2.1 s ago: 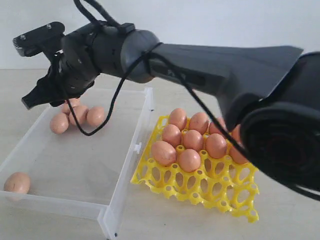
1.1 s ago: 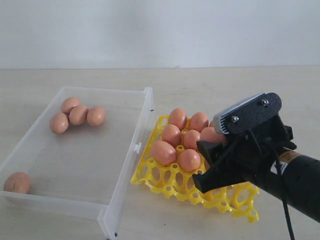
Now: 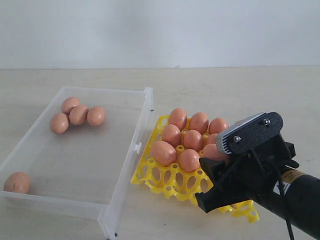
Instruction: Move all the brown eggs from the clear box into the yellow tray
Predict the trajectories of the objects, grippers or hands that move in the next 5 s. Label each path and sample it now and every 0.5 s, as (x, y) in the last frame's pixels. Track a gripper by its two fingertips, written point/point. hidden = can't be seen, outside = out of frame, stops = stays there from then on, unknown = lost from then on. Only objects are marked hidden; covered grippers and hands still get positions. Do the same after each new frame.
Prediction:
brown egg: (215, 156) (215, 157) (213, 155) (210, 157) (214, 159) (216, 161) (215, 163) stops
robot's right gripper: (201, 162)/(224, 149) (202, 165)/(224, 152) (195, 159)/(218, 148) (198, 161)/(221, 152) (203, 162)/(226, 153) (202, 169)/(225, 160) (202, 169)/(225, 160) (200, 170)/(226, 162) (200, 169)/(228, 162) (202, 147)/(232, 141) (170, 112)/(201, 102)

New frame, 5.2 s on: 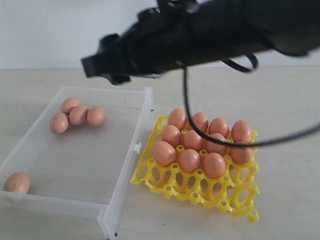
brown egg: (95, 116) (95, 116) (95, 116) (95, 116) (95, 116) (97, 117) (100, 106) (108, 78) (166, 91) (227, 135) (237, 152)
robot's right gripper: (91, 70)/(125, 60) (69, 82)/(98, 88) (85, 96)/(109, 105) (84, 103)/(108, 110) (88, 104)/(112, 110) (88, 109)/(111, 116) (91, 108)/(110, 110) (93, 66)/(114, 62) (165, 99)/(186, 93) (221, 149)/(244, 142) (233, 163)/(256, 157)

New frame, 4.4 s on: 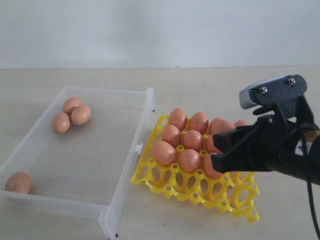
brown egg: (225, 132) (235, 149) (242, 162) (242, 165) (241, 167) (241, 165) (242, 162) stops
robot's right gripper: (215, 140)/(237, 132) (232, 163)/(256, 156) (233, 168)/(256, 162) (232, 171)/(255, 165) (231, 172)/(254, 167) (231, 173)/(254, 167) (228, 173)/(251, 168) (233, 161)/(258, 159) (233, 160)/(257, 156) (232, 164)/(256, 160) (231, 164)/(255, 161)

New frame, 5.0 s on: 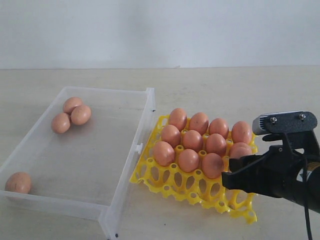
brown egg: (242, 160) (241, 162) (240, 163) (239, 165) (238, 167) (238, 170) stops
robot's right gripper: (231, 164)/(255, 161) (231, 166)/(254, 162) (230, 170)/(253, 166) (229, 168)/(252, 165) (228, 167)/(252, 165) (227, 162)/(252, 160) (222, 133)/(247, 130) (54, 80)/(82, 79) (43, 92)/(80, 102) (62, 93)/(94, 107) (64, 98)/(94, 112)

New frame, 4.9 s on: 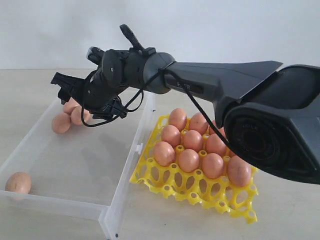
brown egg: (81, 115) (81, 115) (80, 115) (80, 115) (81, 115) (65, 92) hidden hidden (168, 138) (161, 151) (160, 157)
robot's right gripper: (65, 100)/(95, 114) (65, 103)/(93, 116) (67, 109)/(94, 119) (68, 108)/(95, 118) (74, 109)/(93, 115) (50, 88)/(72, 87) (74, 82)/(97, 79) (145, 109)/(167, 101) (150, 145)/(172, 135) (142, 163)/(164, 151) (148, 168)/(170, 155)

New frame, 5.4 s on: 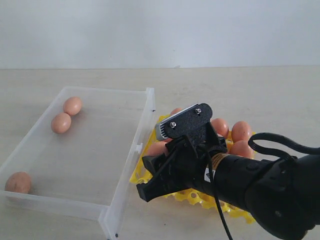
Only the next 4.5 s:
brown egg: (158, 154) (157, 158) (156, 162) (155, 165) (155, 166) (157, 170) stops
robot's right gripper: (144, 162)/(166, 149) (144, 165)/(166, 152) (143, 171)/(164, 159) (142, 171)/(163, 158) (141, 172)/(163, 161) (138, 173)/(166, 158) (127, 109)/(161, 98) (15, 77)/(59, 74) (23, 107)/(58, 115) (40, 92)/(78, 103)

